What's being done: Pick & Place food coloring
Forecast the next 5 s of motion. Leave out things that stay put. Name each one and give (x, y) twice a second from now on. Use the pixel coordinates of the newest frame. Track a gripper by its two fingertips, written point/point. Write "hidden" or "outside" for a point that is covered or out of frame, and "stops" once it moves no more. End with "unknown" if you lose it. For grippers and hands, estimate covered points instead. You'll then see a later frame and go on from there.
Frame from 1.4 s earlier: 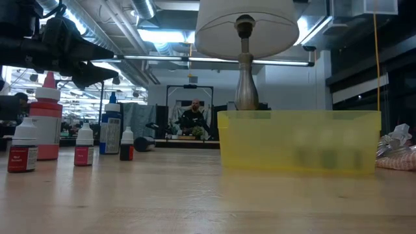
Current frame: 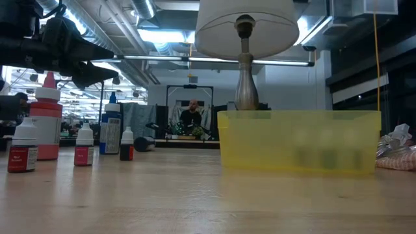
small dark dropper bottle: hidden hidden hidden (301, 97) (283, 125) (281, 145) (288, 150) stops
robot's right gripper: outside outside (338, 58)/(337, 62) (298, 96)/(299, 99) (274, 123)/(276, 124) (277, 142)/(278, 142) (281, 145)/(283, 145) (284, 123)/(287, 124) (284, 58)/(291, 65) outside/(395, 1) outside

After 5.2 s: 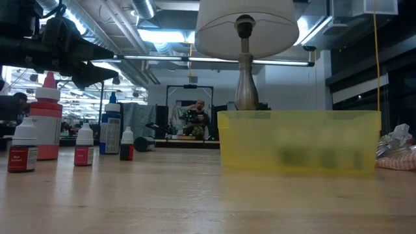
small dark dropper bottle: hidden hidden hidden hidden hidden hidden hidden hidden hidden (361, 4) (313, 45)
robot's right gripper: outside outside outside outside outside outside outside outside outside outside (287, 39)/(289, 43)

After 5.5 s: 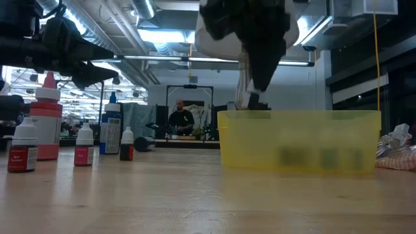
small dark dropper bottle: (254, 96) (265, 133) (278, 142) (282, 150) stops
robot's right gripper: (258, 91)/(260, 93) (271, 127)/(272, 128) (280, 134)/(280, 134) (282, 133)/(282, 133) (267, 72)/(271, 80) outside/(372, 17) outside outside outside outside outside

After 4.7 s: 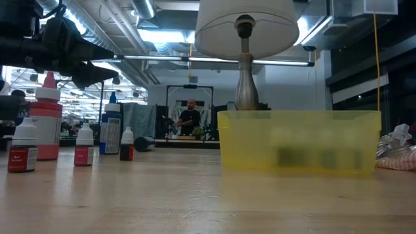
orange food coloring bottle: hidden hidden hidden (330, 44) (313, 75) (330, 107) (327, 121) (326, 126) stops
robot's right gripper: outside outside outside outside/(373, 0) (314, 52)/(319, 58) (327, 88)/(332, 91) (325, 108)/(329, 109) (321, 107)/(329, 109) (321, 67)/(330, 75) outside/(371, 23) outside

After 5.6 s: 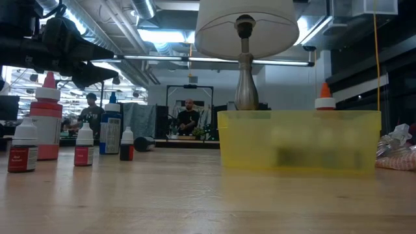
yellow food coloring bottle: hidden hidden hidden hidden hidden (399, 33) (307, 48) (297, 85) (293, 114) (296, 125) (292, 126)
robot's right gripper: outside outside outside outside outside outside/(383, 5) (306, 29)/(301, 39) (292, 69)/(293, 72) (295, 107)/(297, 106) (291, 113)/(295, 112) (295, 107)/(300, 106)

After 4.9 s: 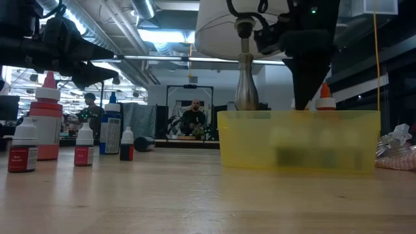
robot's right gripper: (299, 112)/(304, 110) (283, 84)/(289, 86) (277, 12)/(284, 27) outside outside/(377, 28) (349, 44)/(336, 72) (317, 56)/(319, 77) (313, 86)/(322, 100) (313, 89)/(325, 100) stops

